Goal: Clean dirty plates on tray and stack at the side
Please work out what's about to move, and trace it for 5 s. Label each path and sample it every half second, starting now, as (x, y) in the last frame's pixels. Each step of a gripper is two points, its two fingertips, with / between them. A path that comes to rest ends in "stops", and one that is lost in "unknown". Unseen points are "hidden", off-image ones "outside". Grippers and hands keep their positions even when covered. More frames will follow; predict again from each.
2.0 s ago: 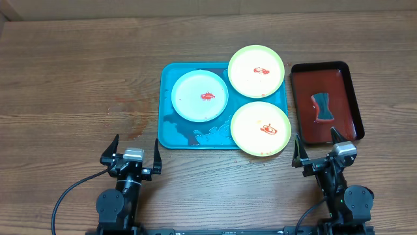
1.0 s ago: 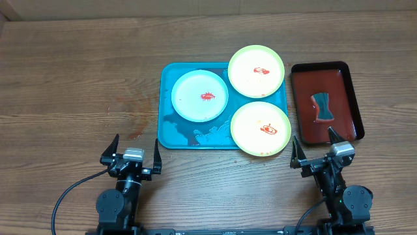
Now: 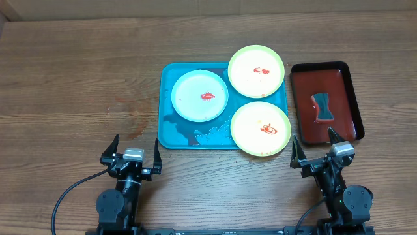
robot's left gripper: (119, 136)/(155, 140) (119, 136)/(155, 140) (117, 132)/(154, 137) (111, 114)/(152, 121) (130, 87)/(165, 97) (149, 90)/(178, 96) (161, 98)/(173, 95) (165, 101)/(174, 99) (168, 93)/(177, 92) (167, 99)/(172, 98) (175, 98)/(175, 98)
robot's right gripper: (294, 136)/(328, 129) (294, 136)/(328, 129) (295, 134)/(330, 127) (307, 132)/(346, 124) (308, 105)/(348, 100) (289, 91)/(322, 88) (299, 91)/(328, 97) (317, 90)/(346, 100) (318, 90)/(347, 100) (319, 92)/(346, 101) (324, 89)/(348, 96)

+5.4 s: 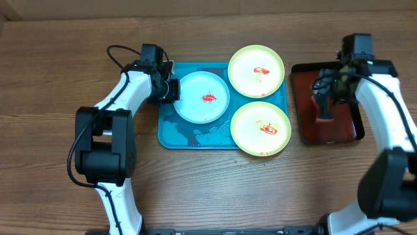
light blue plate: (201, 97) (201, 98) (201, 98) (203, 99) (205, 100) (206, 100) (206, 100) (205, 100) (206, 101) stops
red and green sponge: (322, 107) (322, 107) (322, 107) (283, 98) (244, 89) (214, 86) (218, 99) (204, 94) (197, 102) (211, 96) (223, 95)
robot's right gripper: (318, 90)/(342, 95) (312, 110)/(332, 112) (320, 110)/(327, 111) (325, 113)/(325, 113) (288, 72)/(288, 72) (214, 92)/(214, 92) (225, 96)/(225, 96) (201, 97)/(201, 98) (187, 111)/(187, 111) (218, 96)/(218, 96) (229, 94)/(229, 94)

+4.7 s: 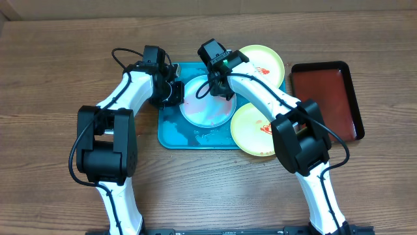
red and green sponge: (222, 90) (223, 98) (215, 101) (221, 106) (224, 107) (222, 103) (221, 99) (215, 100) (205, 116) (223, 111) (224, 109)
robot's right gripper: (228, 88)/(228, 88) (224, 100)/(224, 100) (188, 112)/(188, 112) (207, 121)/(207, 121) (232, 92)/(232, 92) (200, 107)/(200, 107) (227, 114)/(227, 114) (212, 98)/(212, 98) (205, 128)/(206, 128) (234, 105)/(234, 105) (206, 105)/(206, 105)

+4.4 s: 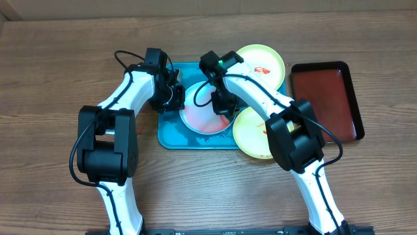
red and green sponge: (223, 111) (224, 109) (225, 108) (223, 104) (209, 96) (207, 108) (219, 107) (248, 99) (282, 91) (315, 82) (316, 86)
robot's right gripper: (234, 114)/(234, 113) (211, 98)/(211, 98) (211, 126)/(211, 126) (232, 100)/(232, 100) (204, 103)/(204, 103) (207, 118)/(207, 118) (217, 113)/(218, 113) (233, 97)/(233, 97) (278, 87)/(279, 87) (317, 84)/(317, 84) (318, 87)/(319, 87)

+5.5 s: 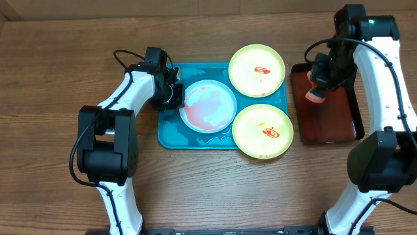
light blue plate: (208, 106) (197, 104) (190, 91) (184, 75) (185, 65) (191, 75) (185, 93) (151, 84) (137, 96) (123, 108) (122, 108)
robot's left gripper: (182, 105)/(182, 105) (169, 107)/(169, 107) (155, 87)/(155, 87) (169, 73)/(169, 73) (171, 65)/(172, 65) (178, 72)/(179, 72) (158, 89)/(158, 89) (122, 91)/(122, 91) (96, 123)/(96, 123) (98, 129)/(104, 123) (92, 107)/(102, 100)

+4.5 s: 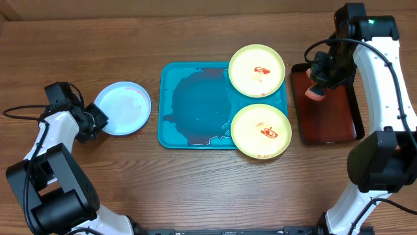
red and green sponge: (315, 84) (315, 83) (315, 83) (315, 82) (315, 82) (315, 83) (315, 84) (315, 84) (313, 83) (289, 88) (252, 97)
yellow plate: (261, 131) (261, 131) (261, 131) (261, 131) (261, 131) (261, 131) (261, 131) (260, 132) (242, 128) (225, 121) (215, 115)
robot's left gripper: (98, 129)/(104, 123) (92, 107)/(102, 100) (156, 78)/(174, 76) (197, 84)/(214, 84) (209, 99)/(225, 100) (221, 108)/(235, 112) (224, 120)/(234, 124) (227, 124)/(235, 127) (223, 126)/(223, 126) (178, 109)/(179, 109) (180, 111)/(180, 111)
robot's right gripper: (318, 86)/(318, 86) (317, 87)/(318, 87) (317, 85)/(317, 85) (317, 84)/(317, 84) (317, 85)/(317, 85) (317, 86)/(317, 86) (317, 86)/(318, 86) (317, 86)/(317, 86) (317, 86)/(317, 86) (288, 80)/(288, 80) (231, 89)/(231, 89)

